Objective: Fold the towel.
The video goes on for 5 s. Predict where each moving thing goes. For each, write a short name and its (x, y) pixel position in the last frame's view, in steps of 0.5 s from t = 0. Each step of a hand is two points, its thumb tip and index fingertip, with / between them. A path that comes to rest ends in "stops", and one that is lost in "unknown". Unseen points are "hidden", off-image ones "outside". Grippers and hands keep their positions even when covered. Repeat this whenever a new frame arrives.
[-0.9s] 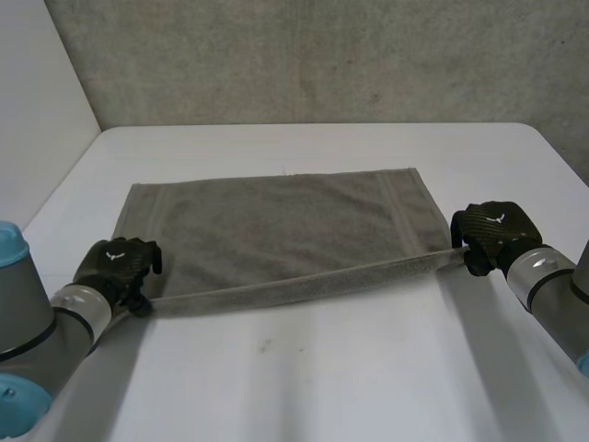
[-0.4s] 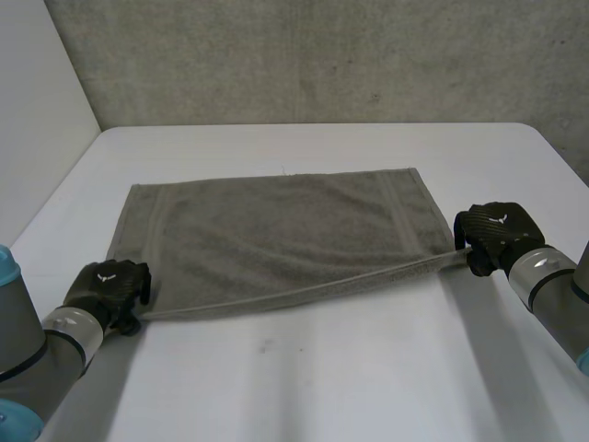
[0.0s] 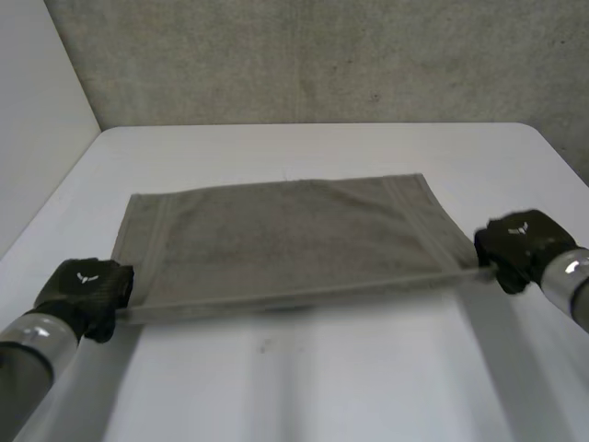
gray towel: (290, 245) (299, 280) (300, 266) (300, 258) (316, 260) (357, 264) (366, 268) (328, 272) (311, 272) (297, 273) (296, 278)
left black-gloved robot hand: (107, 332)/(124, 305) (103, 290)/(123, 261) (132, 257)/(154, 201) (151, 254)/(171, 178) (152, 268)/(167, 181) (150, 235)/(162, 142) (157, 204)/(167, 104) (178, 176)/(188, 71) (184, 179)/(195, 74) (192, 183)/(204, 79) (211, 215)/(222, 117)
right black-gloved robot hand: (508, 285)/(483, 262) (525, 274)/(488, 242) (491, 247)/(460, 191) (475, 255)/(450, 198) (487, 267)/(467, 232) (498, 208)/(479, 173) (457, 206)/(433, 158) (341, 287)/(298, 208) (306, 290)/(270, 231) (291, 289)/(259, 236) (341, 281)/(308, 197)

